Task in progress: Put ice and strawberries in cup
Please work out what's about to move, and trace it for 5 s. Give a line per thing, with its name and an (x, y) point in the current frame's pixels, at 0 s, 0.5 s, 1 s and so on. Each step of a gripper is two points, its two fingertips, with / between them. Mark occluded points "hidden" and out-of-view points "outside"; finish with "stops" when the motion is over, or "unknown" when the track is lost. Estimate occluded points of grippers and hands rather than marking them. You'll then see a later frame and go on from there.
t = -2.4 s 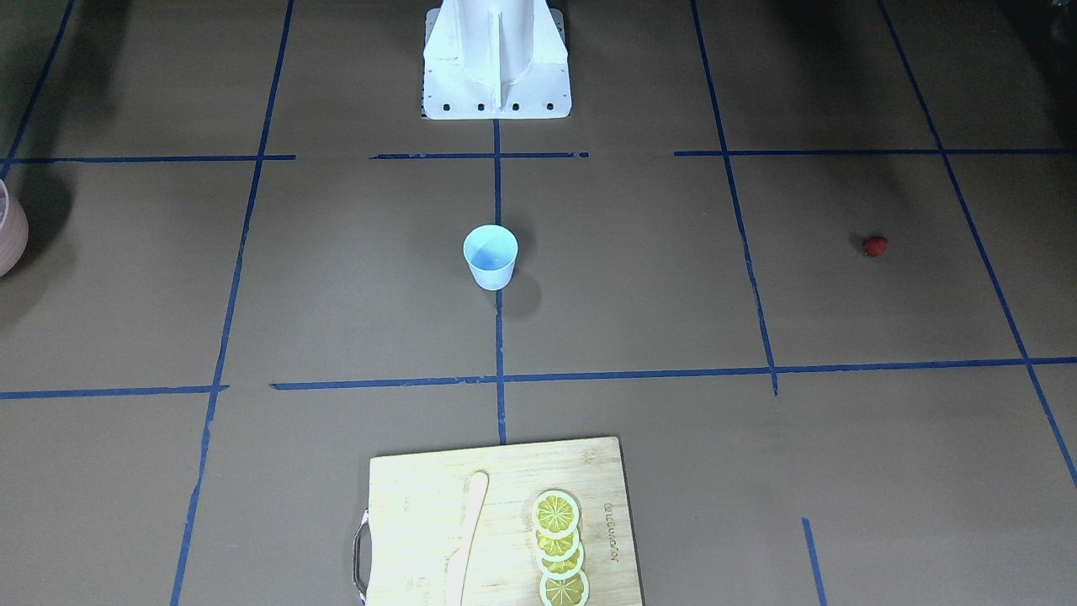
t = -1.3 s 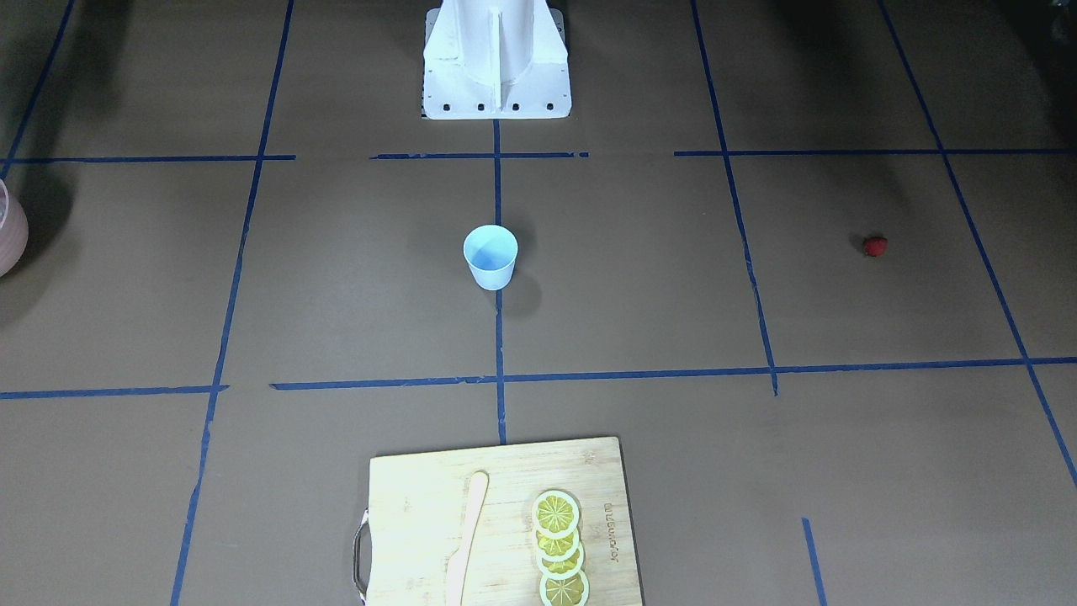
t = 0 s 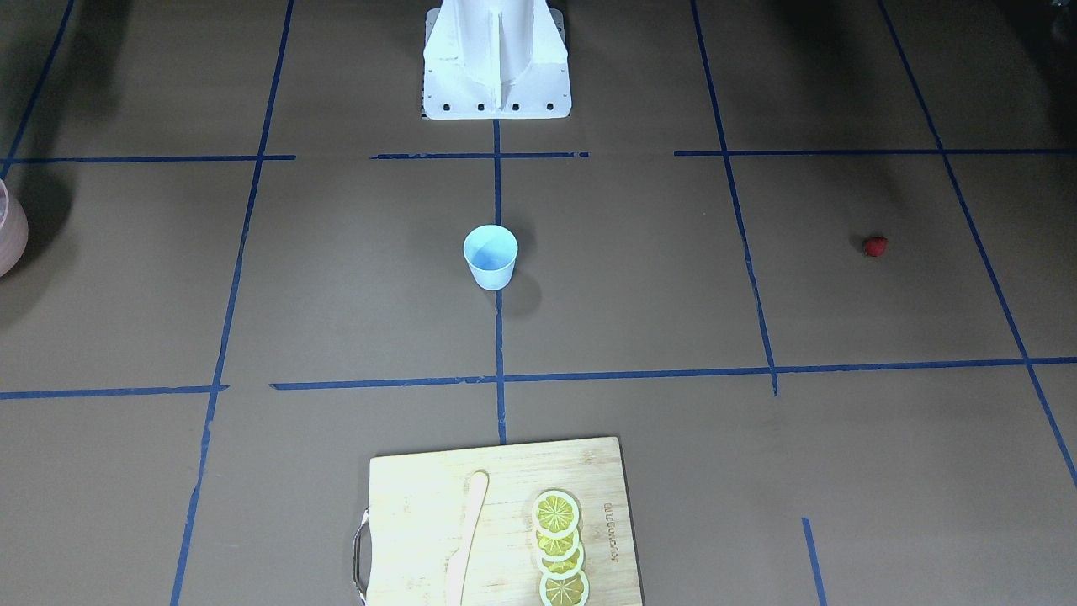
clear ice cube: hidden hidden hidden hidden (160, 244) (329, 226) (401, 226) (473, 226) (491, 234) (493, 246) (494, 258)
robot's right gripper: outside outside outside outside (201, 241)/(183, 244) (355, 212)/(339, 214) (459, 209)/(444, 210) (500, 220)/(485, 221) (498, 228)/(484, 228) (511, 223)/(475, 224) (524, 217)/(461, 220)

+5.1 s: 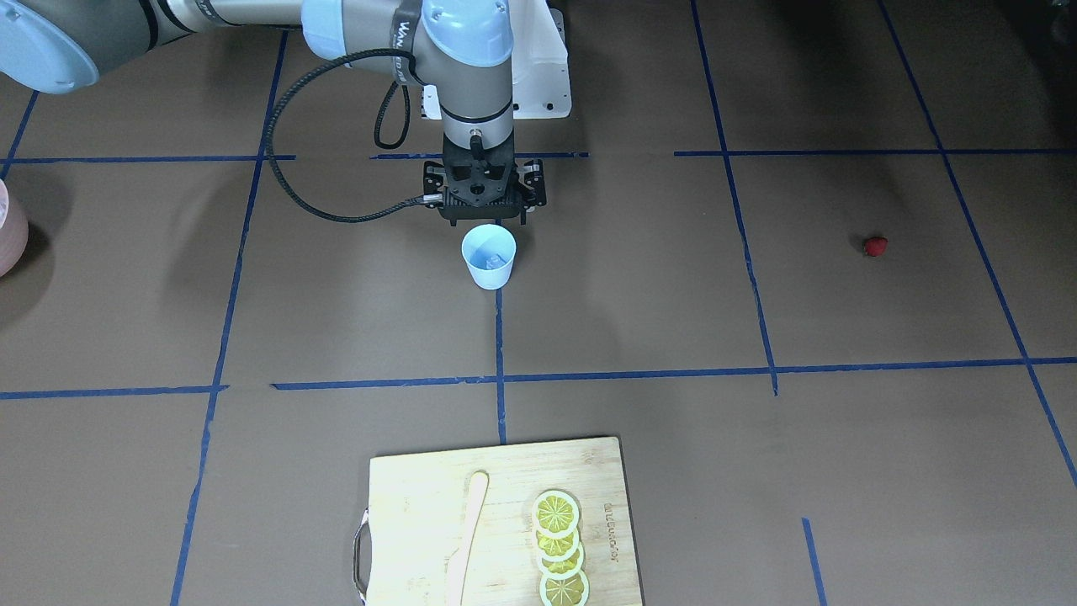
robot's right gripper: (521, 219)/(457, 221) (433, 226)/(362, 231) (279, 205)/(196, 215) (111, 206)/(20, 224) outside outside outside outside outside outside outside

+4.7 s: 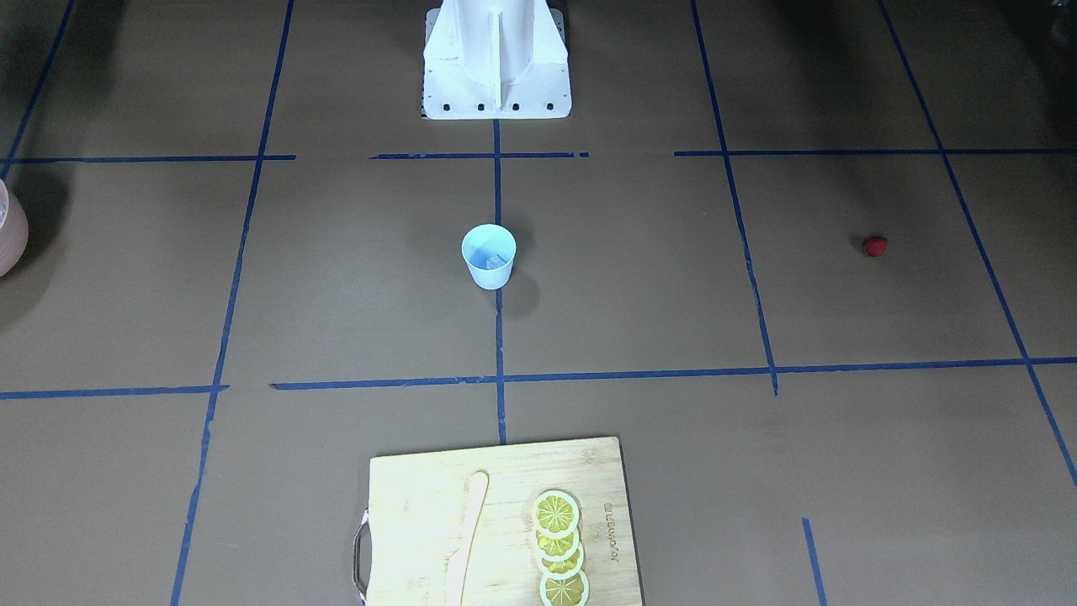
robot's right gripper: outside outside outside outside outside outside outside outside outside outside (186, 222)/(167, 228)

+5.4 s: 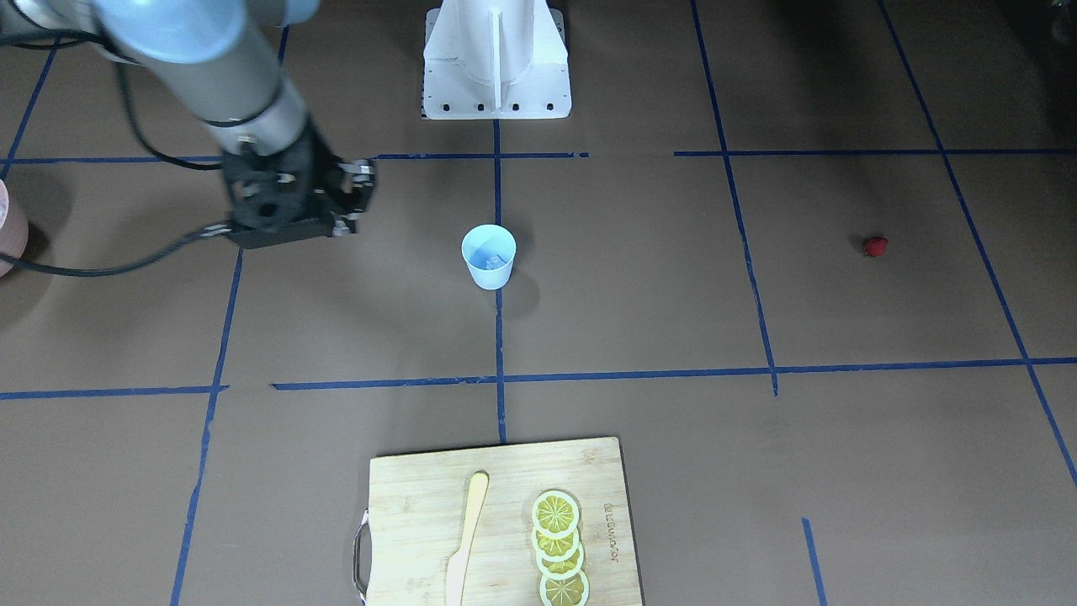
clear ice cube: (343, 227) hidden hidden hidden hidden (485, 261) stops
robot's right gripper: (348, 227)/(330, 231) (473, 256)/(457, 258) (499, 249)/(484, 251) (499, 246)/(484, 248) (510, 243)/(476, 247) (513, 243)/(468, 249) (474, 228)/(408, 238) (341, 207)/(263, 218) (188, 201)/(103, 218) (16, 198)/outside outside

